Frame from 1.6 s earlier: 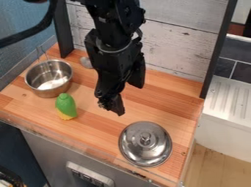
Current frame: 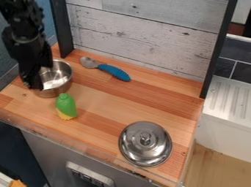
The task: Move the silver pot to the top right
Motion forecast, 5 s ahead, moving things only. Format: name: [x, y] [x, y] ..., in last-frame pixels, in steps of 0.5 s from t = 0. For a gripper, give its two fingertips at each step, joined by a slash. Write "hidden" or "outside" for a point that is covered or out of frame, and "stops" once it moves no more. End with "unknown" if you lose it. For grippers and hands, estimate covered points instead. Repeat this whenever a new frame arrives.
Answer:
silver pot: [49, 78] [49, 78] [49, 78] [49, 79] [53, 64] [67, 51] [125, 72] [164, 89] [170, 94] [172, 98] [173, 102]
black robot gripper: [39, 89]/[50, 67] [38, 103]/[47, 81] [41, 105]/[47, 89] [44, 101]/[47, 95] [48, 87]/[50, 83] [61, 76]/[63, 72] [114, 97]/[116, 94] [151, 113]/[153, 109] [156, 118]/[161, 109] [156, 122]/[166, 106] [156, 126]/[170, 104]

